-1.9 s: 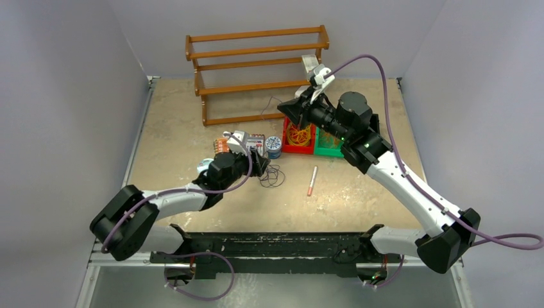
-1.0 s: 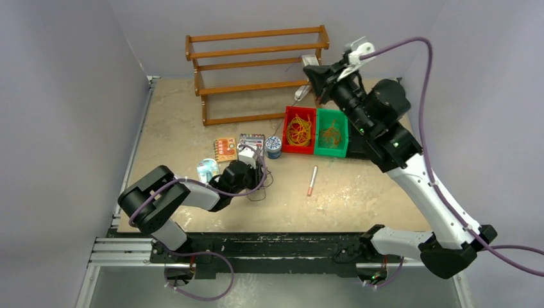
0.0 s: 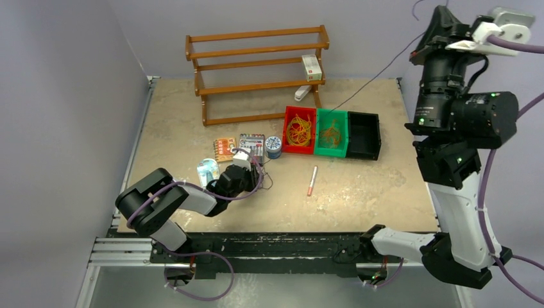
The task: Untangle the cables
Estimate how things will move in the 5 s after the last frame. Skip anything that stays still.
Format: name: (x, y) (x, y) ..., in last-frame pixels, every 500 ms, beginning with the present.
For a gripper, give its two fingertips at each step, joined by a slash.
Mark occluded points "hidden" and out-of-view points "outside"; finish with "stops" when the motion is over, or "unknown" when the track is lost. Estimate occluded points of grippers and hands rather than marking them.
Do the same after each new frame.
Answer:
thin purple cable: (350, 98) (454, 89) (411, 117) (358, 78) (340, 77) (330, 85) (329, 105) (318, 105) (307, 105) (298, 118) (289, 133)
thin black cable: (259, 180) (258, 177) (248, 178) (245, 180) stops
robot's left gripper: (257, 175)/(262, 176) (255, 173)/(257, 174) (243, 174)/(245, 174) (229, 165)/(246, 165) (239, 149)/(256, 152) (248, 132)/(266, 137) (261, 134)/(275, 145) (271, 132)/(284, 147) (275, 125)/(288, 139) (290, 131)/(293, 135) (279, 125)/(280, 126)
robot's right gripper: (445, 3)/(445, 3) outside (444, 16)/(444, 16) (374, 40)/(374, 40) (324, 56)/(324, 56) (348, 17)/(348, 17) (340, 18)/(340, 18) (317, 34)/(317, 34) (308, 42)/(308, 42) (305, 46)/(305, 46) (311, 80)/(311, 80)

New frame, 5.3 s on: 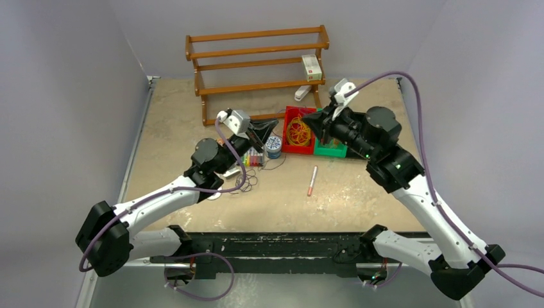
thin purple cable: (285, 140) (285, 149) (285, 148) (285, 153) (285, 155) (284, 154) (283, 154) (283, 153) (293, 141) (318, 122) (350, 104)
robot's left gripper: (277, 119)/(278, 120) (279, 116)/(280, 117) (282, 118)/(282, 119) (282, 119)/(283, 120) (282, 120)/(283, 120) (279, 117)/(280, 117) (279, 117)/(280, 117) (280, 113)/(281, 114) (278, 109)/(279, 110) (266, 111)/(279, 119) (251, 121)/(268, 127)
robot's right gripper: (303, 116)/(303, 116) (286, 141)/(287, 140) (285, 143)/(287, 138) (286, 140)/(291, 133) (283, 146)/(291, 135) (295, 139)/(312, 120) (288, 138)/(307, 119) (283, 138)/(301, 120) (293, 127)/(295, 125) (309, 113)/(309, 113) (355, 95)/(355, 95)

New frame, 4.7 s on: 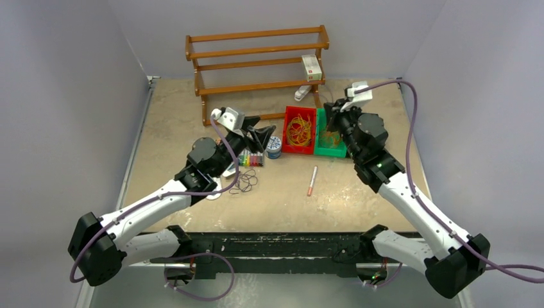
thin purple cable: (328, 115) (364, 98) (370, 109) (373, 116) (370, 119) (366, 123) (362, 127) (362, 131) stops
robot's left gripper: (261, 117)/(275, 125) (247, 127)/(265, 129) (245, 134)/(263, 135) (245, 134)/(264, 136) (245, 134)/(264, 136) (246, 135)/(265, 137) (246, 137)/(265, 139) stops
robot's right gripper: (326, 102)/(326, 102) (375, 92)/(375, 92) (390, 101)/(390, 101) (393, 113)/(393, 113) (392, 114)/(392, 114) (368, 124)/(368, 124) (367, 131)/(367, 131) (363, 139)/(363, 139) (360, 131)/(361, 131) (362, 115)/(376, 119) (366, 116)/(378, 120)

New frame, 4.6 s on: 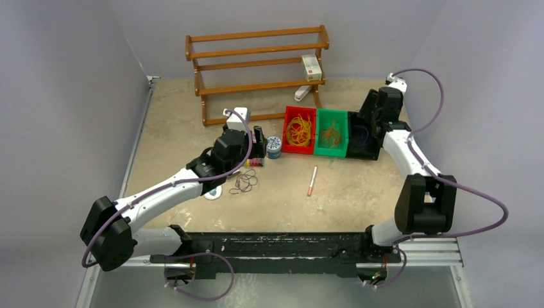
robot's left gripper: (249, 139)/(267, 140) (249, 139)/(266, 141) (248, 139)/(266, 141) (248, 140)/(266, 141) (250, 141)/(268, 143) (251, 142)/(269, 144) (248, 144)/(265, 146) (237, 142)/(258, 142) (236, 150)/(254, 151) (224, 174)/(238, 172) (222, 185)/(234, 183)
robot's right gripper: (365, 110)/(379, 115) (367, 121)/(379, 125) (373, 125)/(376, 126) (367, 130)/(367, 130) (365, 138)/(365, 138) (365, 139)/(365, 139) (361, 135)/(361, 135) (367, 111)/(379, 114) (350, 106)/(362, 106) (279, 144)/(286, 141) (256, 163)/(263, 159)

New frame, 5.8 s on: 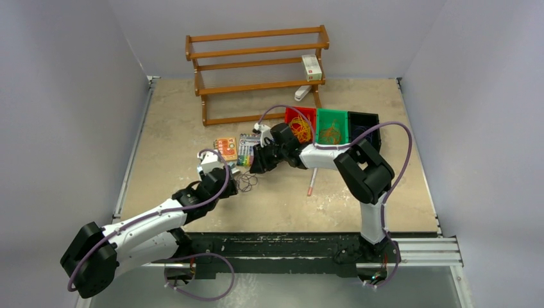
thin black cable: (244, 181) (247, 181) (249, 181) (250, 181) (250, 181) (253, 174) (261, 163) (265, 163) stops
robot's left gripper: (222, 184)/(235, 182) (225, 184)/(238, 182) (234, 185)/(245, 186) (239, 189)/(248, 190) (243, 192)/(245, 193) (244, 192)/(245, 192) (244, 189)/(245, 189) (245, 188)/(246, 188) (252, 178)/(253, 178) (245, 178)/(246, 178) (242, 178)/(243, 178)
robot's right gripper: (250, 171)/(254, 169) (254, 171)/(254, 171) (255, 170)/(255, 170) (255, 170)/(255, 170) (255, 170)/(255, 170) (259, 154)/(259, 154) (279, 128)/(279, 128) (299, 120)/(299, 120) (294, 121)/(301, 119) (275, 160)/(283, 156) (275, 159)/(284, 156)

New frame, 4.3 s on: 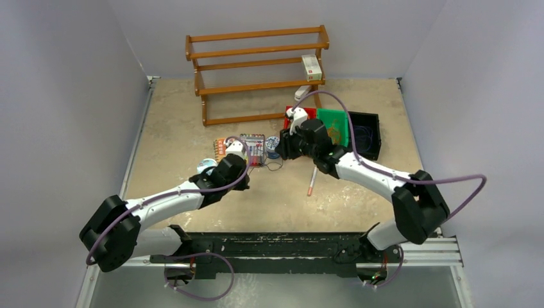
thin black cable: (268, 163) (268, 163) (268, 163) (273, 161) (289, 137) (302, 126) (297, 139) (291, 155) (285, 169) (279, 177) (275, 180)
robot's left gripper: (248, 178)/(249, 179) (242, 178)/(243, 178) (242, 178)/(243, 178) (239, 176)/(240, 176) (215, 169)/(216, 169) (199, 167)/(200, 166) (237, 162)/(238, 162) (277, 177)/(278, 177) (270, 175)/(279, 178) (234, 171)/(245, 171) (228, 175)/(238, 173)
robot's right gripper: (276, 149)/(283, 145) (275, 162)/(284, 158) (273, 158)/(282, 156) (281, 154)/(281, 154) (324, 117)/(324, 117) (357, 114)/(357, 114) (316, 120)/(316, 120) (298, 138)/(298, 138) (296, 142)/(296, 142) (285, 145)/(285, 145) (272, 171)/(274, 169)

